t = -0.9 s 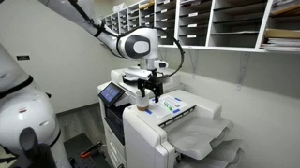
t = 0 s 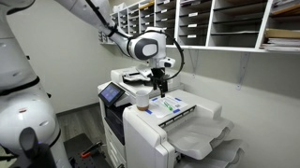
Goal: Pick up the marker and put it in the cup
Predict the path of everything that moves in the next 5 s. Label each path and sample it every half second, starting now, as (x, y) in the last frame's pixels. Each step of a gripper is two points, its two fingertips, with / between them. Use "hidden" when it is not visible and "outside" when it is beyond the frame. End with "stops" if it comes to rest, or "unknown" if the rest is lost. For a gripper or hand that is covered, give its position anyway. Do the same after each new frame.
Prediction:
green marker: (168, 106) (168, 106) (168, 106) (168, 106) (168, 106) (170, 106) (171, 102) (167, 92) (160, 87) (152, 85) (147, 88)
gripper: (163, 97)/(155, 90) (171, 101)/(168, 93) (172, 104)/(174, 97) (171, 107)/(177, 101) (167, 110)/(174, 107) (170, 106)/(172, 106) (172, 104)/(174, 103) (165, 92)/(166, 91) (162, 82)/(163, 81) (152, 85)/(153, 84) (146, 88)/(148, 87)

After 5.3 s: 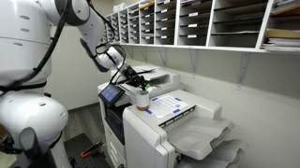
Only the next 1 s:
green marker: (145, 90) (143, 99) (143, 99)
gripper: (145, 90)/(146, 89) (141, 89)/(146, 86) (142, 78)/(149, 74)

